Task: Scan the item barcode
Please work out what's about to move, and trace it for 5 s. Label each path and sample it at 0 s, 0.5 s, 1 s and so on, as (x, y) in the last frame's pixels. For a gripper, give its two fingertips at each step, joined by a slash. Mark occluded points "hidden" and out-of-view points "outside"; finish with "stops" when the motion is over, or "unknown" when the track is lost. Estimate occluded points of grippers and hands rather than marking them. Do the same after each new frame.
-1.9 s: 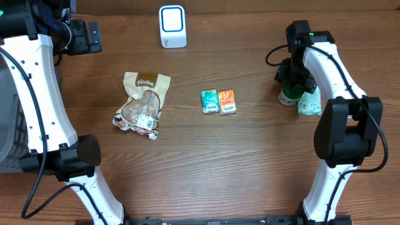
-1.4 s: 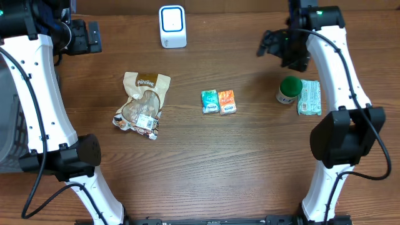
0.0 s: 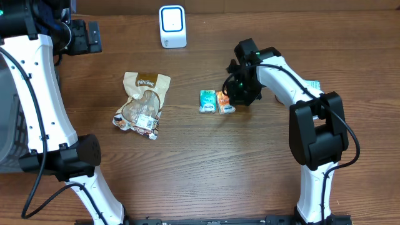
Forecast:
orange tissue pack: (225, 103) (216, 107) (210, 111) (207, 109) (208, 100) (210, 91) (210, 89) (210, 89) (208, 80) (206, 70) (205, 59)
teal tissue pack: (208, 101) (199, 102) (191, 102) (187, 103) (188, 103) (188, 103) (188, 103) (188, 103) (187, 103) stops
robot's right gripper: (232, 104)/(232, 104) (218, 110)/(218, 110) (216, 107)/(217, 107) (189, 123)/(189, 123) (224, 113)/(224, 113) (219, 81)/(226, 81) (218, 85)/(229, 85) (219, 88)/(226, 87) (217, 93)/(220, 93) (213, 97)/(213, 97) (216, 63)/(216, 63)

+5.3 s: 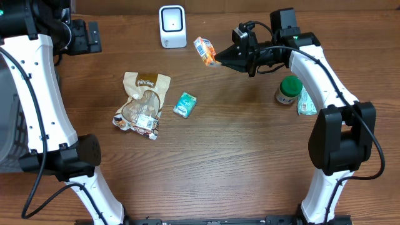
orange tissue pack: (206, 52) (206, 54) (218, 29) (181, 3) (175, 9) hidden hidden hidden hidden (280, 101) (281, 102)
robot's right gripper: (217, 61)/(217, 61) (215, 64)/(215, 64) (226, 35)/(226, 36) (186, 2)/(186, 1) (182, 18)/(182, 18) (175, 25)/(175, 25) (182, 22)/(182, 22) (203, 32)/(203, 32) (271, 80)/(272, 80) (286, 95)/(287, 95) (279, 84)/(299, 85)

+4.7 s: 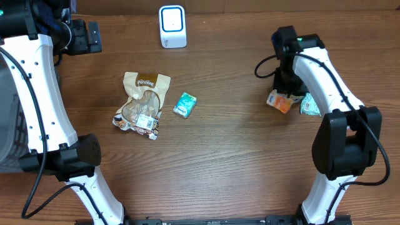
teal tissue pack: (185, 105) (185, 105) (185, 105) hidden hidden (197, 101) (196, 102) (195, 104) (193, 96) (195, 74) (198, 71)
robot's right gripper: (287, 92)/(300, 93) (249, 69)/(267, 72) (188, 93)/(196, 94) (168, 111)/(177, 111) (191, 114)/(199, 114) (202, 102)/(211, 101) (202, 103)/(208, 103) (200, 108)/(204, 108) (198, 111)/(198, 111) (202, 78)/(202, 78) (208, 75)/(208, 75)

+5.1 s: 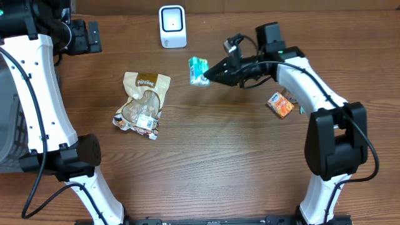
teal tissue pack: (199, 71) (194, 20) (181, 11) (171, 15) (170, 18) (171, 21) (208, 54) (244, 88) (269, 101) (279, 101) (280, 100)
robot's right gripper: (206, 77)/(206, 78) (201, 29)/(202, 29) outside (176, 18)/(176, 18) (176, 22)/(176, 22) (178, 27)/(178, 27) (195, 45)/(195, 45) (248, 96)/(248, 96) (280, 102)/(280, 102) (262, 94)/(285, 99) (203, 68)/(226, 70)

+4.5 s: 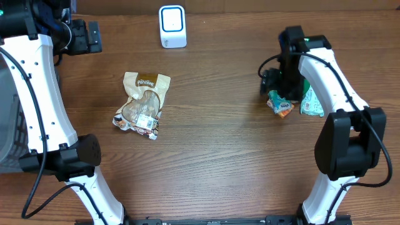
beige and brown snack pouch: (143, 105) (143, 105) (143, 105) (137, 108) (128, 112) (128, 112) (128, 112) (128, 112) (128, 112) (134, 113) (153, 114)
robot's left gripper: (63, 50)/(101, 45) (64, 50)/(101, 45) (64, 50)/(101, 45) (63, 50)/(101, 45) (64, 50)/(101, 45) (63, 50)/(101, 45) (64, 50)/(101, 45) (88, 48)/(95, 46) (99, 88)/(99, 88) (115, 105)/(115, 105) (155, 107)/(155, 107)
robot's right gripper: (260, 92)/(282, 97) (198, 68)/(221, 69) (166, 89)/(187, 92) (153, 89)/(169, 91) (151, 102)/(151, 102) (173, 98)/(173, 98) (174, 102)/(176, 103) (174, 103)/(177, 104) (182, 98)/(186, 99) (198, 91)/(203, 92) (198, 93)/(204, 94)

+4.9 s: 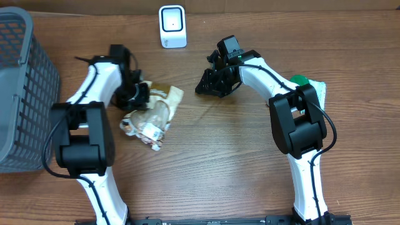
beige and brown snack pouch: (152, 114) (156, 114) (160, 113) (164, 112) (163, 111) (162, 111) (172, 112) (179, 116) stops
robot's left gripper: (145, 108)/(146, 108) (158, 105)/(158, 105) (155, 105)/(155, 105) (156, 105)/(156, 105) (155, 105)/(156, 105) (151, 104)/(151, 104) (142, 78)/(142, 78) (151, 74)/(151, 74) (175, 113)/(175, 113) (171, 135)/(172, 135) (160, 115)/(160, 115)
robot's right gripper: (198, 92)/(204, 93) (194, 97)/(206, 100) (194, 97)/(207, 100) (187, 92)/(199, 96) (173, 102)/(179, 103) (179, 102)/(180, 102) (194, 87)/(194, 87) (199, 109)/(216, 111) (223, 89)/(240, 93) (222, 89)/(239, 93) (211, 81)/(228, 81)

